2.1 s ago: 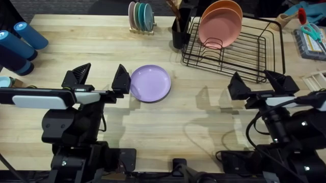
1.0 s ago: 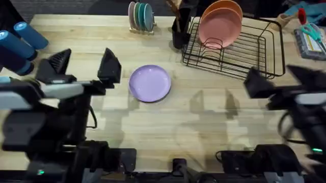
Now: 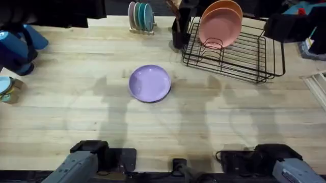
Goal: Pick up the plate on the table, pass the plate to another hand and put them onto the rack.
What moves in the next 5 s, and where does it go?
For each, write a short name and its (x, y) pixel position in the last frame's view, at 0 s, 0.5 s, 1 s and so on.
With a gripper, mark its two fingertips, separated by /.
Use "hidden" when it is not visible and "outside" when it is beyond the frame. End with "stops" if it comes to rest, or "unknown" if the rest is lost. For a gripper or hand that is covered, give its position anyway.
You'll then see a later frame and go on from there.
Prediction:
purple plate: (150, 83) (150, 83) (150, 83) (150, 83) (150, 83) (150, 83) (150, 80) (151, 73) (160, 49) (170, 34) (177, 33)
robot's left gripper: (47, 2)/(92, 5) (76, 40)/(109, 43) (98, 56)/(124, 58) (112, 68)/(133, 68) (118, 73)/(138, 72) (122, 73)/(140, 74) (130, 73)/(130, 73) (132, 65)/(132, 65) (131, 32)/(132, 32) (154, 15)/(154, 15) (157, 15)/(157, 15)
robot's right gripper: (271, 18)/(309, 17) (270, 21)/(308, 19) (270, 21)/(308, 19) (270, 21)/(308, 19) (270, 21)/(308, 19) (269, 21)/(306, 20) (261, 25)/(296, 24) (261, 25)/(296, 24) (263, 21)/(298, 20) (236, 14)/(258, 20) (216, 18)/(234, 32)

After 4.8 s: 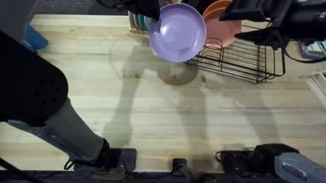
purple plate: (177, 33) (177, 34) (176, 34) (177, 36) (178, 39) (179, 41) (197, 32) (215, 23) (234, 14) (226, 21) (220, 31)
robot's left gripper: (157, 15)/(157, 15) (157, 15)/(157, 15) (157, 15)/(157, 15) (157, 15)/(157, 15) (150, 17)/(165, 12) (145, 18)/(167, 11) (127, 16)/(149, 7) (123, 12)/(144, 3) stops
robot's right gripper: (223, 13)/(238, 31) (205, 20)/(229, 30) (192, 26)/(215, 33) (200, 32)/(203, 33) (202, 33)/(202, 33) (203, 32)/(203, 32) (245, 4)/(245, 4) outside outside outside (228, 10)/(228, 10)

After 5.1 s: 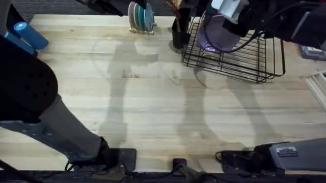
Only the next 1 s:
robot's left gripper: (122, 12)/(143, 3) (122, 13)/(143, 4) outside
robot's right gripper: (226, 15)/(226, 15) (217, 29)/(230, 3) (224, 33)/(253, 16)

